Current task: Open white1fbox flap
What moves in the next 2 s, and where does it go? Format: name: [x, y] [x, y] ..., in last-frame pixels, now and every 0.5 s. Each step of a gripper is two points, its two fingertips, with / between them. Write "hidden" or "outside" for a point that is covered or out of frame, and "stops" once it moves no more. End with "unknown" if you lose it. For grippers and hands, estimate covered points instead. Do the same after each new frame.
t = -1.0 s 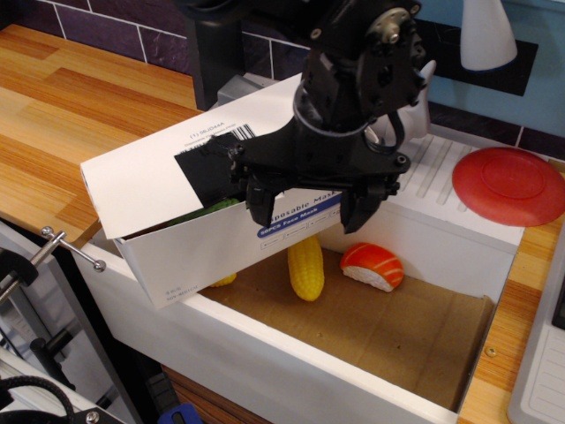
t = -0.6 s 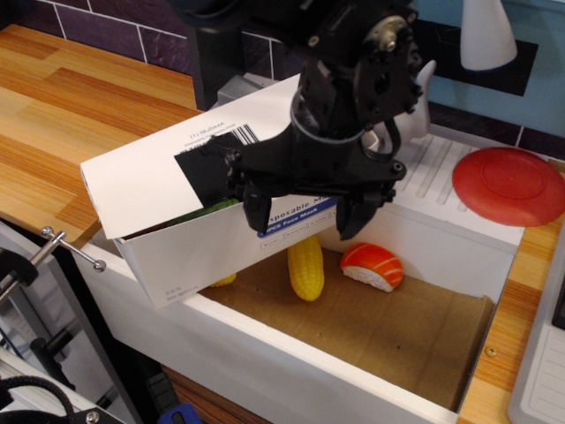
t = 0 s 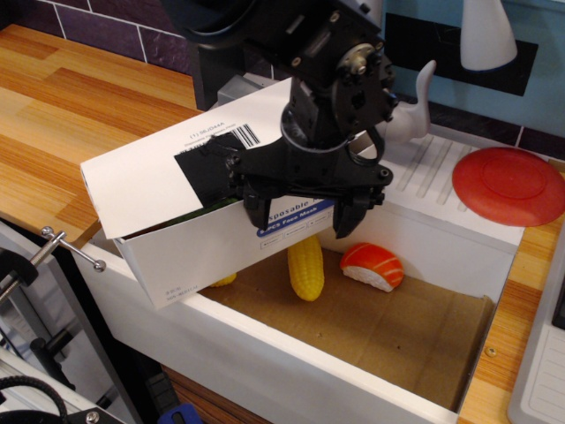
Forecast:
white box flap with black tape: [215, 153] [206, 138] [194, 111] [175, 72] [170, 66]
black robot gripper: [261, 230]/[340, 238] [245, 198]/[323, 213] [222, 148]/[302, 171] [186, 75]/[261, 101] [193, 42]/[256, 69]

